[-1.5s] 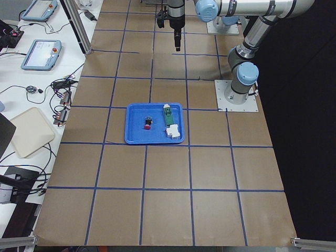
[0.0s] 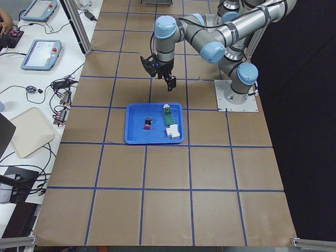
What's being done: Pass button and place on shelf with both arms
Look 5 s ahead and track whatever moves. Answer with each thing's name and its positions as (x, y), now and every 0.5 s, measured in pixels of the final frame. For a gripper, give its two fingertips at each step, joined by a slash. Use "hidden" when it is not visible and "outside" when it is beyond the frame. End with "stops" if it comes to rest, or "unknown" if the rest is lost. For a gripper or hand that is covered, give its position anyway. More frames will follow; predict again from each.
robot's left gripper: (170, 90)/(161, 79) (169, 112)/(154, 104) (156, 121)/(140, 115) (151, 123)/(135, 120) (151, 126)/(136, 124) (152, 127)/(137, 125) (152, 125)/(137, 124) (152, 125)/(138, 125) (152, 125)/(139, 125) (149, 124)/(143, 124) (148, 116)/(142, 115)

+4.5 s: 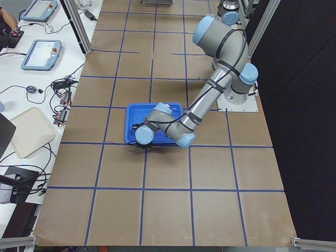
robot's left gripper: (149, 124)/(143, 124) (148, 115)/(141, 115) (141, 87)/(134, 87) (140, 51)/(133, 51) (146, 26)/(140, 26) (152, 16)/(146, 16) (156, 9)/(150, 10) (157, 6)/(151, 7) (158, 5)/(151, 5) stops
robot's right gripper: outside outside outside outside outside outside outside outside (164, 0)/(150, 0) (164, 1)/(151, 1) (161, 2)/(154, 2)

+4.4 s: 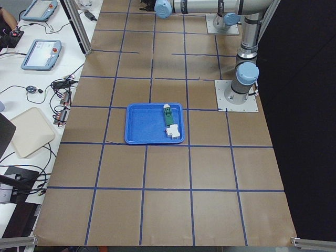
robot's left gripper: (157, 4)/(151, 5) (158, 4)/(152, 4) (158, 4)/(151, 4) (161, 3)/(147, 3) (155, 13)/(141, 12) (153, 43)/(139, 38) (160, 55)/(151, 47) (165, 49)/(161, 40) (167, 50)/(166, 40) stops
robot's right gripper: (164, 1)/(151, 1) (162, 2)/(154, 2) (161, 2)/(154, 2) (161, 2)/(154, 2) outside outside outside outside outside outside outside

